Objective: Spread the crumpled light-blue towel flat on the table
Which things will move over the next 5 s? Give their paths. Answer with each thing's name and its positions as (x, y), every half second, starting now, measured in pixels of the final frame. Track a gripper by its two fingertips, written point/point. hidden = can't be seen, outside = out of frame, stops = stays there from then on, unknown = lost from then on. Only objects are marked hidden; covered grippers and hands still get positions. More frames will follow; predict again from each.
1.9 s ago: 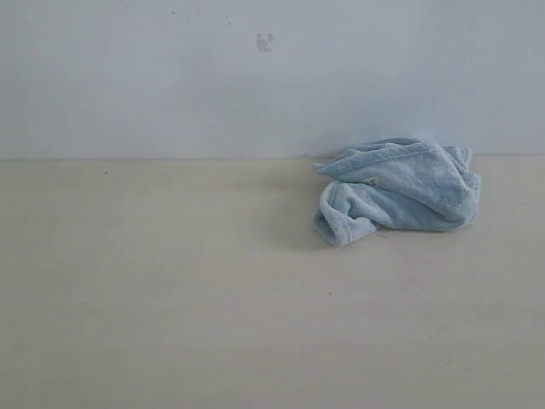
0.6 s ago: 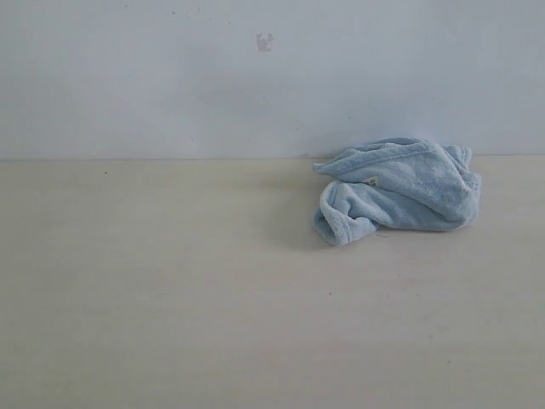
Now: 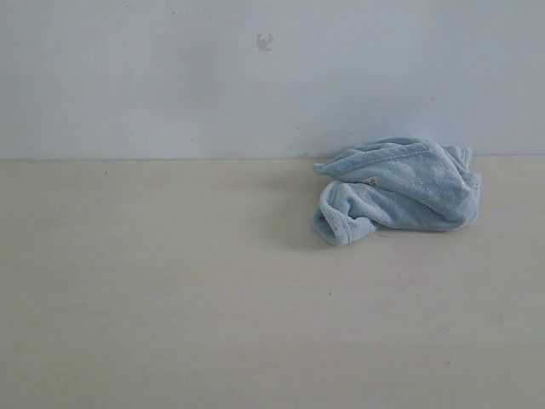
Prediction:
light-blue towel: (400, 189) (400, 189) (400, 189) (400, 190) (380, 190) (385, 204) (407, 232) (402, 249) (395, 251) (390, 254) (352, 261)
robot's right gripper: outside (498, 156)/(530, 151) (447, 155)/(489, 158) (422, 159)/(457, 161) (390, 172)/(392, 172) (405, 162)/(406, 162) (460, 186)/(462, 186) (419, 195)/(420, 195) (413, 195)/(414, 195) (406, 203)/(407, 203) (345, 172)/(346, 172)

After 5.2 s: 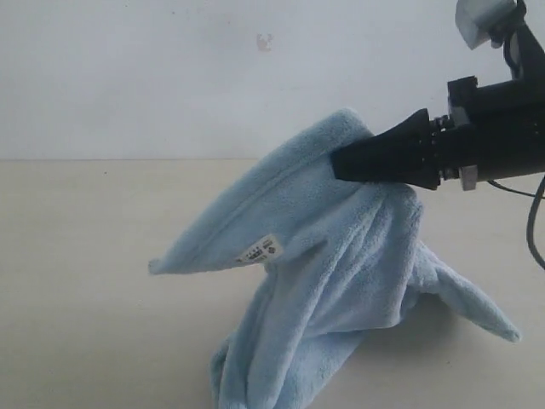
light-blue towel: (328, 264) (326, 256) (320, 251) (320, 251) (320, 251) (322, 251) (319, 255) (272, 269) (212, 288) (213, 301) (213, 308)
robot's left gripper: outside (73, 268)/(97, 275) (109, 229)/(126, 243) (128, 217)/(145, 236) (152, 223)/(160, 255) (165, 207)/(180, 240) (206, 227)/(208, 230) (115, 92)/(118, 94) (27, 106)/(31, 110) (29, 132)/(33, 135) (25, 140)/(29, 143)
robot's right gripper: (335, 162)/(335, 162) (330, 147)/(330, 146) (328, 135)/(329, 135) (328, 135)/(328, 135) (328, 135)/(328, 135) (328, 135)/(328, 135) (328, 138)/(328, 138) (357, 165)/(376, 159) (399, 221)/(433, 211) (406, 367)/(430, 330) outside/(426, 376)

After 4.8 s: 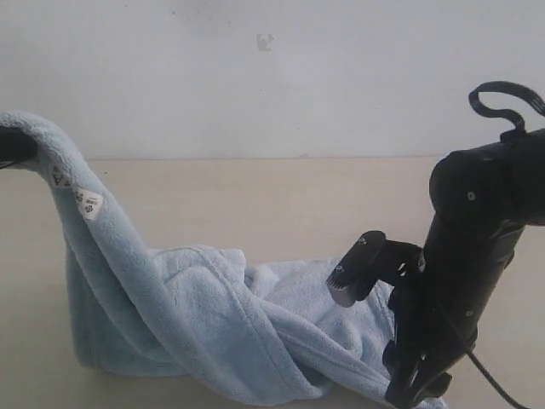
light-blue towel: (213, 308) (213, 308) (208, 305) (243, 316) (317, 324) (347, 329) (344, 337) (337, 346) (336, 348) (336, 348) (316, 333)
robot's left gripper: (25, 140)/(29, 143) (25, 140)/(29, 143) (26, 138)/(30, 141) (46, 244)/(48, 249) (50, 340)/(53, 348) (9, 219)/(68, 243) (111, 217)/(151, 248) (228, 236)/(259, 261) (264, 263)/(292, 290) (263, 283)/(289, 305) (279, 266)/(282, 268)
robot's right gripper: (401, 402)/(422, 359) outside/(424, 379) (413, 404)/(415, 398) (452, 198)/(454, 197) outside (543, 118)/outside outside (533, 196)/(535, 195) (528, 193)/(529, 192) stops

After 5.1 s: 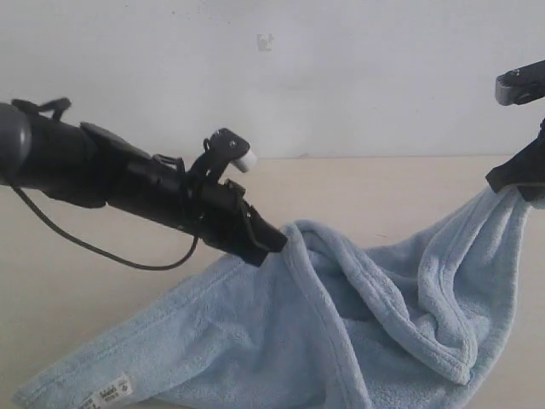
light-blue towel: (312, 329) (307, 329) (279, 336) (276, 351) (274, 351) (274, 351) (273, 351) (264, 351) stops
robot's left gripper: (284, 238)/(286, 240) (253, 267)/(255, 270) (227, 258)/(229, 261) (216, 276)/(218, 279) (216, 275)/(218, 278) (217, 274)/(219, 277) (217, 276)/(219, 279) (216, 275)/(221, 282) (216, 290)/(238, 330) (208, 293)/(229, 334) (227, 324)/(234, 340)
robot's right gripper: (526, 195)/(528, 195) (523, 208)/(525, 207) (485, 247)/(529, 236) (427, 259)/(465, 245) (405, 378)/(427, 332) outside/(400, 358) (387, 400)/(391, 391) (403, 334)/(404, 333) (409, 324)/(410, 323) (407, 322)/(408, 321) (405, 319)/(406, 318)

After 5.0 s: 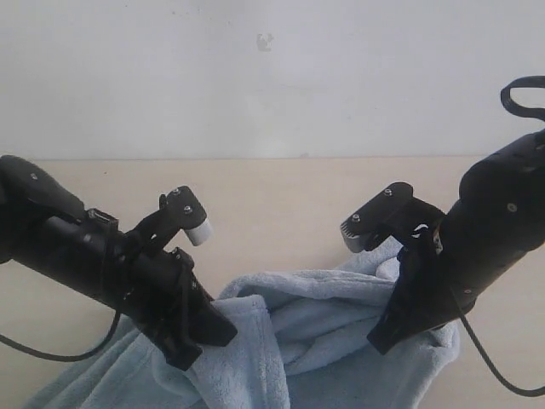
light-blue towel: (262, 354) (261, 352) (261, 354) (261, 354) (261, 354) (261, 354) (258, 345) (245, 334) (245, 325) (277, 344) (277, 256)
robot's left gripper: (227, 324)/(234, 340) (219, 301)/(224, 321) (182, 293)/(200, 330) (225, 314)/(239, 360) (245, 328)/(256, 373) (248, 363)/(251, 375) (244, 305)/(247, 313) (210, 287)/(213, 296) (192, 289)/(194, 300) (110, 264)/(112, 277) outside
robot's right gripper: (405, 319)/(406, 318) (401, 310)/(402, 309) (400, 309)/(402, 308) (400, 308)/(401, 307) (398, 305)/(399, 305) (397, 305)/(398, 304) (396, 304)/(397, 303) (440, 280)/(441, 279) (486, 207)/(487, 206) outside outside

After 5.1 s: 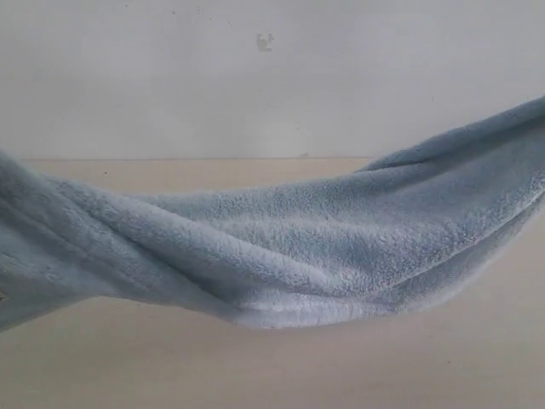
light-blue towel: (277, 239) (285, 349) (277, 298) (251, 355) (251, 362) (252, 362) (253, 363) (255, 364) (262, 369) (271, 374) (277, 366)
robot's right gripper: outside outside (491, 166)/(494, 165) (458, 144)/(489, 134) (460, 283)/(507, 273) (443, 339)/(492, 325) (440, 370)/(480, 359) (464, 373)/(467, 372) (543, 209)/outside outside outside

